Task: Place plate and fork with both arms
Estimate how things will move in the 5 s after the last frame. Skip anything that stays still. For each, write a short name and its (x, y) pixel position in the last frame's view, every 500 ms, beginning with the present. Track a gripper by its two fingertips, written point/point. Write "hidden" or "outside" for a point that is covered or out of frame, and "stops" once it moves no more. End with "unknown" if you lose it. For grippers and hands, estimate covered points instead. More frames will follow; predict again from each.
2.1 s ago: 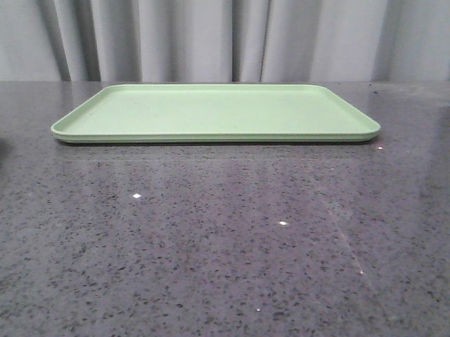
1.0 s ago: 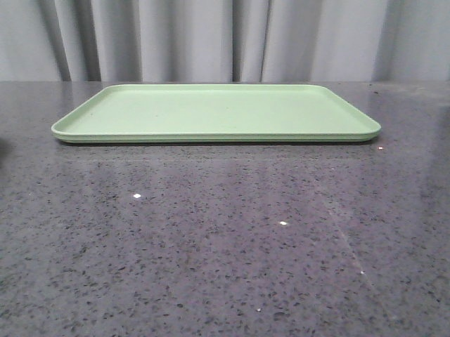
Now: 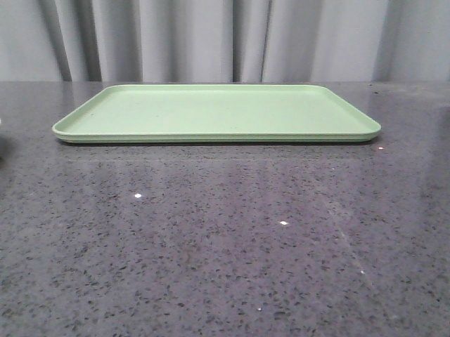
cream plate: hidden hidden (7, 101) (14, 25) (92, 34) (186, 41) (205, 99) (205, 91) (202, 98) (200, 102) (201, 103)
yellow fork: hidden hidden hidden (2, 20) (113, 28) (211, 35) (225, 98) (224, 91) (221, 97) (220, 100) (221, 101)
light blue spoon: hidden hidden hidden hidden (123, 32) (181, 37) (197, 95) (195, 88) (194, 95) (192, 99) (193, 100)
robot's left gripper: outside outside outside outside outside (121, 50)/(123, 49) (146, 100)/(148, 99) (146, 94)/(147, 93) (143, 107)/(144, 107) (141, 114)/(143, 113) (142, 114)/(144, 113)

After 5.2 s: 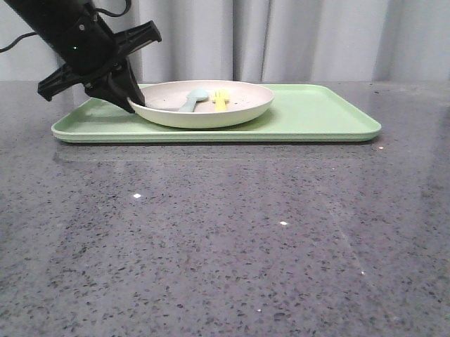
robot's left gripper: (140, 115)/(145, 112) (130, 117)/(157, 101) (109, 63)/(141, 49) outside outside outside outside outside outside outside outside
robot's right gripper: outside outside outside outside outside outside outside outside outside/(311, 6) (232, 63)/(271, 71) (220, 85)/(260, 88)

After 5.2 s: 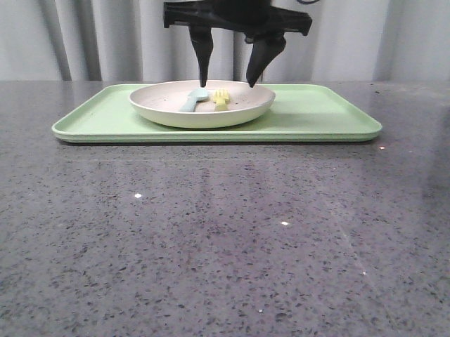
yellow fork: (221, 103) (221, 103) (221, 103) (221, 103) (222, 103) (228, 85) (254, 66) (276, 61) (284, 75) (303, 89) (329, 103)
robot's right gripper: (220, 94)/(259, 97) (217, 116)/(256, 118) (219, 129)/(253, 130) (224, 129)/(247, 130) (227, 128)/(242, 129) (228, 108)/(243, 109) (263, 78)/(277, 79) (288, 77)/(302, 77) (291, 87)/(304, 87) (300, 111)/(313, 110) (350, 133)/(364, 132)

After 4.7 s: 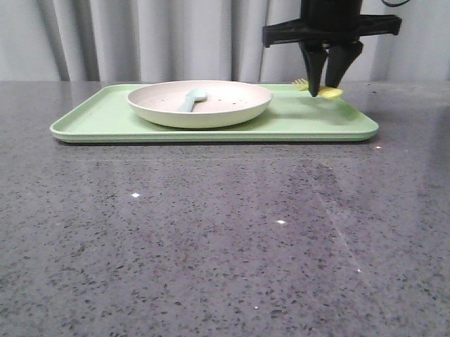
yellow fork: (319, 89) (335, 112) stops
robot's right gripper: (324, 108)/(338, 108) (346, 134)/(360, 133) (343, 133)/(357, 133) (338, 133)/(362, 133) (342, 103)/(372, 103) (419, 15)/outside outside outside outside outside outside

